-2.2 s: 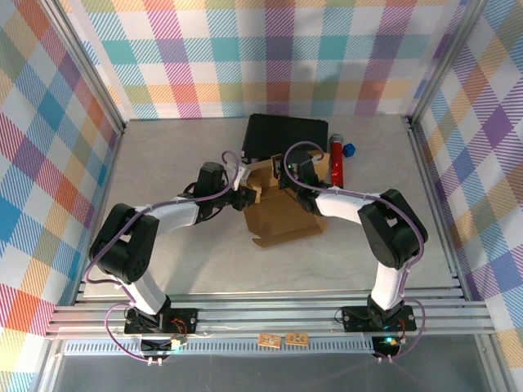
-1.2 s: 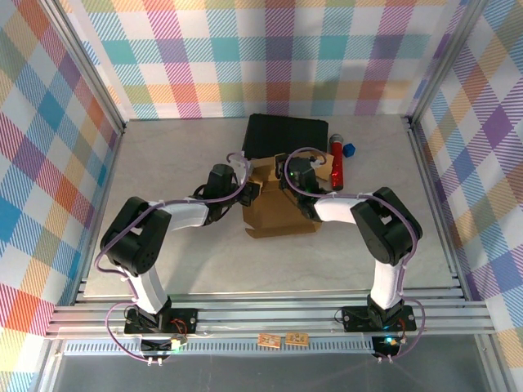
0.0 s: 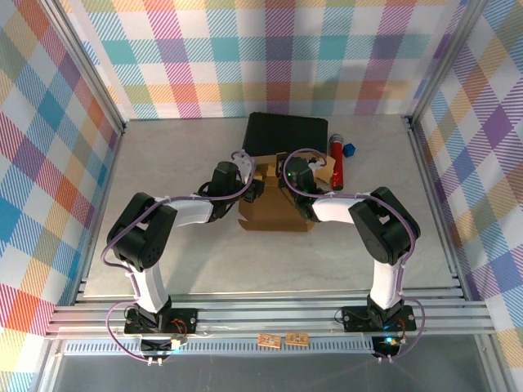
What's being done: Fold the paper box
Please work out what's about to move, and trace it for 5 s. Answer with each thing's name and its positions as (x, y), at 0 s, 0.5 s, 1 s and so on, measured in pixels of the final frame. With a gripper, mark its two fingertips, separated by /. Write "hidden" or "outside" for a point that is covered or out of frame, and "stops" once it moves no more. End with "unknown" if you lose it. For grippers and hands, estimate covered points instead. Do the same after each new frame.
robot's left gripper: (251, 177)/(261, 181) (240, 168)/(253, 173) (245, 167)/(259, 172) (208, 168)/(220, 166) (219, 171)/(225, 170) (236, 181)/(244, 180) (240, 183)/(248, 183) (242, 193)/(251, 194) (244, 190)/(254, 196) (246, 187)/(257, 193) (245, 181)/(257, 187)
robot's right gripper: (278, 157)/(278, 157) (275, 156)/(275, 157) (269, 152)/(269, 153) (266, 154)/(266, 155) (266, 156)/(266, 157) (269, 156)/(269, 157) (273, 158)/(273, 158) stops

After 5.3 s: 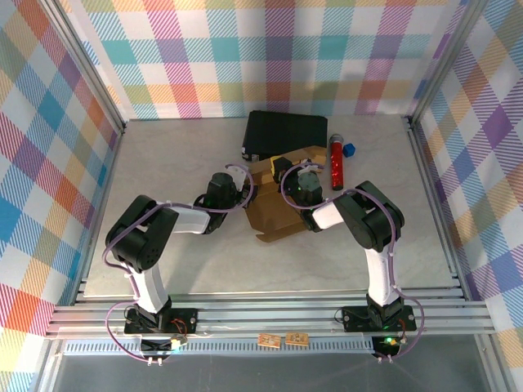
brown cardboard box: (287, 193) (285, 194) (282, 196) (280, 199) (276, 206) (273, 211) (272, 214) (272, 215) (273, 213) stops
robot's left gripper: (245, 181)/(255, 185) (246, 178)/(252, 180) (247, 178)/(247, 178) (237, 173)/(238, 173) (228, 165)/(229, 165) (230, 192)/(230, 192) (227, 195)/(228, 195) (228, 194)/(229, 194) (228, 193)/(229, 193) (228, 191)/(229, 191) (228, 187)/(229, 187)
robot's right gripper: (272, 158)/(272, 159) (272, 156)/(272, 157) (273, 156)/(272, 157) (297, 138)/(296, 154) (336, 121)/(341, 138) (309, 136)/(319, 148) (298, 150)/(308, 160) (294, 157)/(304, 168) (292, 160)/(293, 162) (306, 157)/(316, 171) (314, 199)/(323, 205)

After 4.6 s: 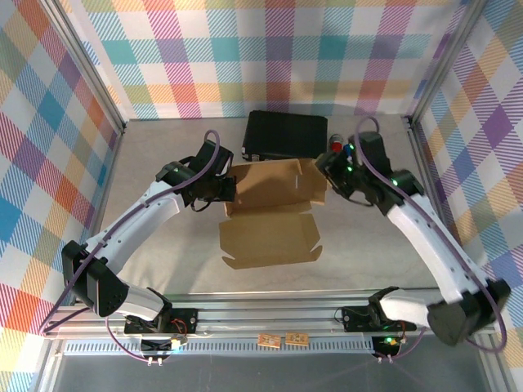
brown cardboard box: (273, 212) (273, 210) (273, 208) (270, 210) (266, 214) (266, 209) (266, 203) (266, 198) stops
robot's right gripper: (317, 165)/(325, 175) (312, 199)/(320, 205) (308, 195)/(310, 197) (300, 194)/(300, 194) (290, 201)/(290, 201) (289, 195)/(293, 196) (349, 144)/(358, 150) (324, 163)/(325, 167) (313, 169)/(313, 173) (299, 170)/(302, 172) (291, 174)/(299, 174)

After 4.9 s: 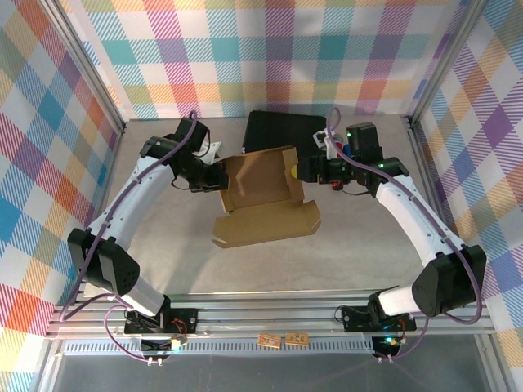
brown cardboard box: (264, 197) (263, 195) (263, 194) (263, 193) (264, 193) (264, 191) (256, 198) (252, 200) (255, 203) stops
robot's left gripper: (226, 188)/(226, 188) (223, 189)/(224, 188) (219, 190)/(219, 190) (219, 189)/(220, 189) (220, 189)/(220, 189) (220, 186)/(221, 186) (213, 183)/(214, 183) (210, 184)/(211, 184) (205, 172)/(224, 166) (195, 177)/(205, 168) (203, 193)/(217, 189)
robot's right gripper: (292, 173)/(299, 173) (284, 175)/(293, 173) (286, 174)/(286, 174) (284, 172)/(286, 171) (281, 174)/(286, 172) (287, 167)/(289, 167) (286, 168)/(288, 167) (283, 170)/(284, 170) (286, 177)/(287, 177) stops

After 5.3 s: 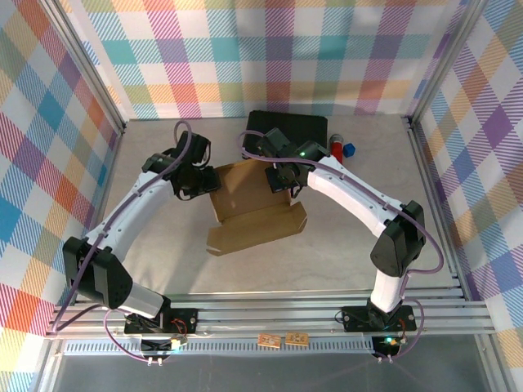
brown cardboard box: (256, 204) (254, 206) (254, 206) (256, 205) (257, 204) (255, 203) (251, 197) (247, 198) (260, 195) (253, 193) (243, 192)
robot's left gripper: (207, 188)/(216, 185) (211, 186)/(212, 186) (209, 184)/(210, 183) (208, 183)/(209, 183) (211, 188)/(212, 187) (205, 199)/(206, 198) (203, 201)/(204, 200) (204, 207)/(210, 202) (206, 206)/(219, 190) (189, 177)/(194, 159) (200, 154)/(203, 138)
robot's right gripper: (283, 178)/(284, 178) (283, 179)/(284, 178) (281, 174)/(282, 174) (280, 172)/(281, 171) (279, 173)/(281, 173) (291, 152)/(316, 152) (284, 201)/(305, 210) (279, 202)/(280, 203) (288, 188)/(289, 188) (272, 175)/(272, 174) (263, 171)/(263, 170)

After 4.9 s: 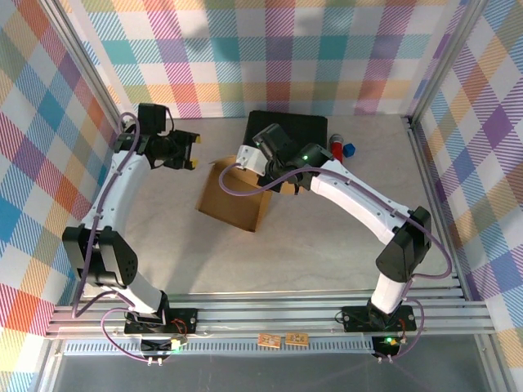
robot's left gripper: (197, 159)/(199, 144) (214, 157)/(217, 142) (219, 165)/(221, 149) (222, 172)/(224, 155) (225, 185)/(227, 169) (227, 184)/(229, 173) (217, 195)/(222, 172) (202, 184)/(205, 165) (213, 183)/(217, 165) (202, 178)/(206, 159) (216, 178)/(220, 161)
robot's right gripper: (263, 171)/(263, 170) (262, 171)/(262, 170) (259, 169)/(259, 168) (257, 172)/(258, 170) (255, 170)/(255, 169) (249, 172)/(249, 171) stops

